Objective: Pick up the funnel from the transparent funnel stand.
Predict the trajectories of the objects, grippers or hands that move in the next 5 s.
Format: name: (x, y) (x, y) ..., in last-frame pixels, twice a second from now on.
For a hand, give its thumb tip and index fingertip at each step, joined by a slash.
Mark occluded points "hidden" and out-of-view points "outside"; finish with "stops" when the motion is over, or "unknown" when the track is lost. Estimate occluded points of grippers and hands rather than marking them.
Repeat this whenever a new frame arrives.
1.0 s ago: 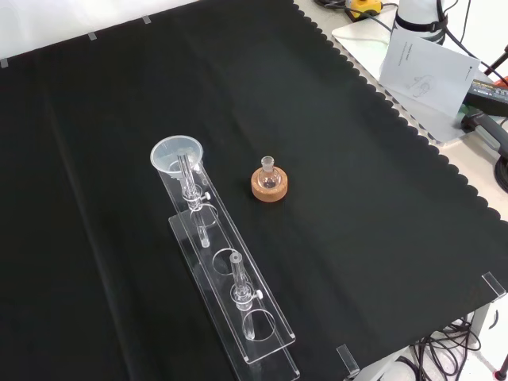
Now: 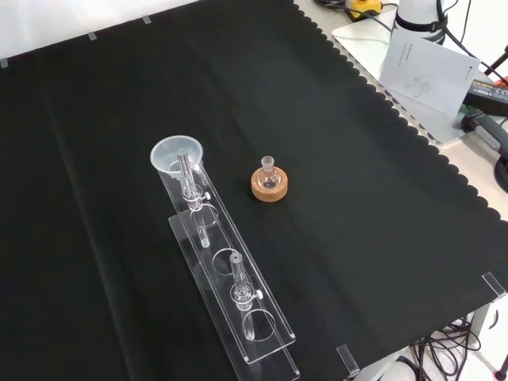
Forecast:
five-fingered robot hand: outside outside outside (217, 32)/(150, 16) (227, 73)/(151, 64) (232, 104)/(152, 101) (231, 125)/(149, 125) (228, 143)/(145, 147) (224, 152)/(142, 159) (220, 156)/(140, 164) (219, 160)/(142, 170)

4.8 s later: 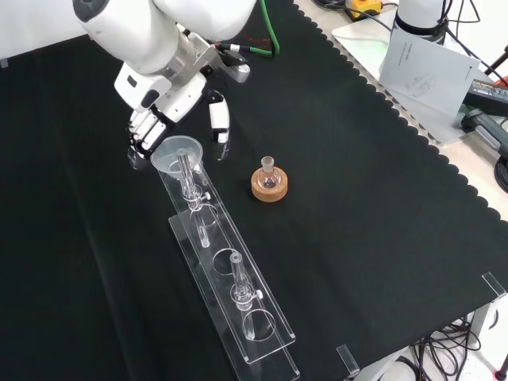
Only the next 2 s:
translucent plastic funnel: (177, 159) (180, 157) (183, 151) (191, 127) (199, 102)
long glass tube with bulb: (193, 198) (196, 197) (198, 196) (201, 193) (204, 191)
five-fingered robot hand: (220, 159)/(141, 168) (219, 163)/(145, 172) (218, 162)/(150, 170) (222, 141)/(156, 141) (225, 120)/(162, 113)

